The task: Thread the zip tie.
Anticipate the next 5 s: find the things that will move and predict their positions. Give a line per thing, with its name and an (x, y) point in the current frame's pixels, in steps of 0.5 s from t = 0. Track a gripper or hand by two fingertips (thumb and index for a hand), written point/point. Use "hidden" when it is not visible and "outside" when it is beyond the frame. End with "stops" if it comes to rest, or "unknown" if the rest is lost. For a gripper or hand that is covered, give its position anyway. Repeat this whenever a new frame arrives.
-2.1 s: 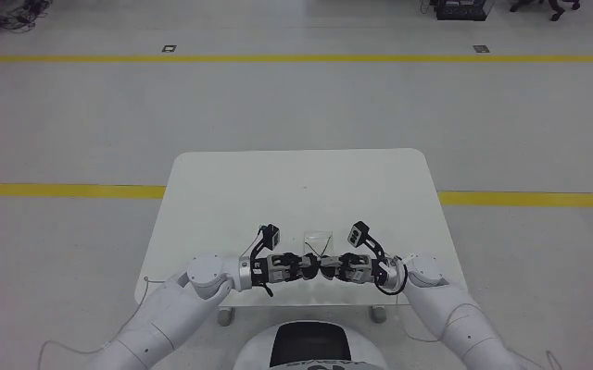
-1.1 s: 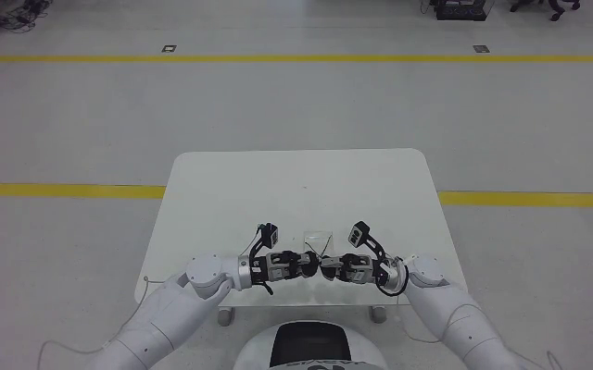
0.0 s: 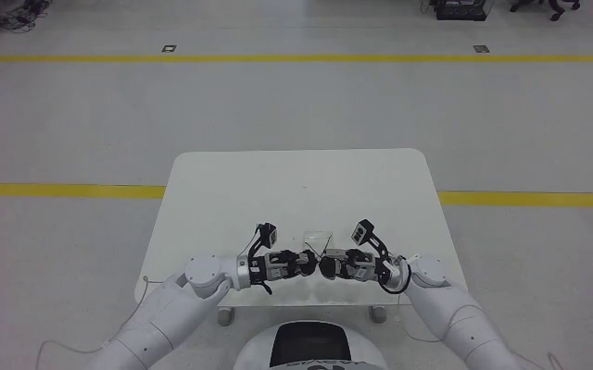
looped black zip tie: (317, 260) (314, 253) (294, 236) (276, 228) (263, 223) (258, 223) (258, 223) (258, 223) (263, 227) (271, 234) (271, 233)
robot's left gripper: (316, 259)/(316, 259) (314, 251)/(314, 251) (291, 232)/(291, 232) (275, 224)/(275, 223) (262, 220)/(262, 220) (258, 221)/(258, 221) (258, 221)/(258, 221) (258, 221)/(258, 221) (267, 226)/(267, 226) (270, 230)/(270, 230) (270, 231)/(270, 230)
robot's right gripper: (325, 251)/(320, 264) (345, 236)/(327, 268) (342, 233)/(326, 263) (337, 227)/(326, 252) (337, 227)/(326, 252) (337, 227)/(326, 252) (324, 227)/(334, 238) (315, 239)/(340, 230) (316, 241)/(345, 226) (314, 254)/(342, 229) (307, 260)/(335, 231)

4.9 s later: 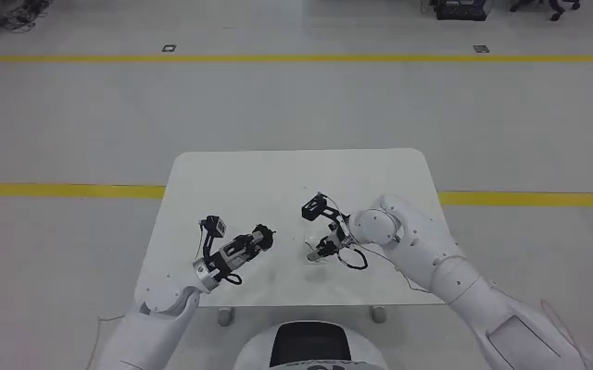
black zip tie: (314, 250) (314, 250) (314, 250) (314, 250) (314, 250) (314, 250) (314, 250) (314, 250) (314, 250) (311, 244) (311, 231)
robot's right gripper: (307, 260)/(335, 231) (305, 259)/(332, 229) (301, 258)/(326, 230) (300, 258)/(325, 227) (306, 252)/(316, 240) (309, 256)/(317, 247) (311, 256)/(316, 250) (311, 254)/(316, 248) (312, 250)/(315, 246) (311, 246)/(312, 246) (306, 227)/(306, 227)

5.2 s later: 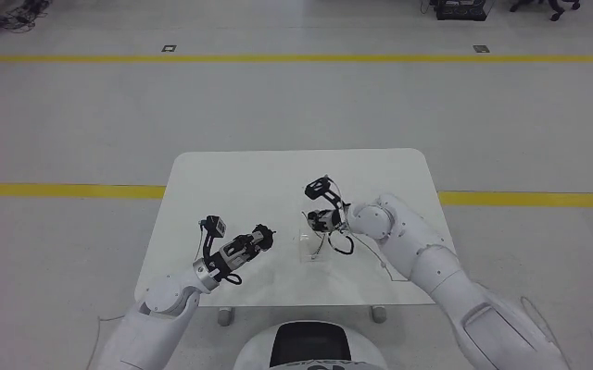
looped black zip tie: (271, 233) (271, 233) (271, 233) (271, 233) (277, 244) (286, 257) (284, 254) (281, 247) (279, 242) stops
black zip tie: (311, 225) (308, 221) (304, 218) (300, 222) (299, 223) (299, 223) (300, 221) (301, 219) (301, 220) stops
robot's left gripper: (270, 231)/(270, 230) (270, 231)/(270, 230) (270, 231)/(270, 230) (270, 231)/(270, 230) (270, 231)/(270, 230) (284, 251)/(284, 251) (283, 249)/(283, 249) (277, 240)/(277, 240) stops
robot's right gripper: (307, 222)/(308, 222) (306, 210)/(306, 210) (300, 216)/(300, 216) (297, 220)/(298, 220) (297, 220)/(298, 220) (297, 220)/(298, 220) (297, 218)/(297, 218) (302, 214)/(302, 214) (299, 219)/(299, 219) stops

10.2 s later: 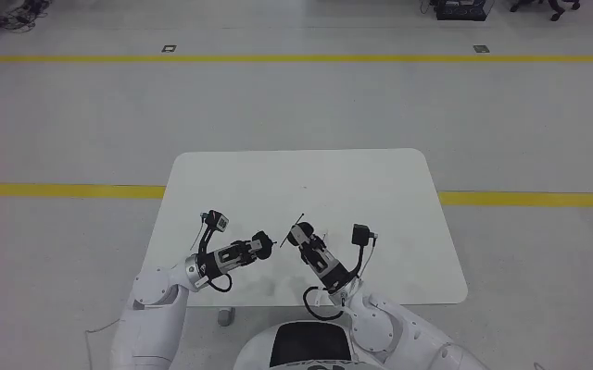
robot's right gripper: (293, 225)/(293, 225) (293, 224)/(293, 224) (292, 223)/(292, 223) (292, 223)/(292, 223) (291, 222)/(291, 222) (290, 222)/(290, 222) (289, 222)/(289, 222) (290, 222)/(290, 222) (296, 220)/(296, 220) (296, 220)/(296, 220) (301, 215)/(301, 215)

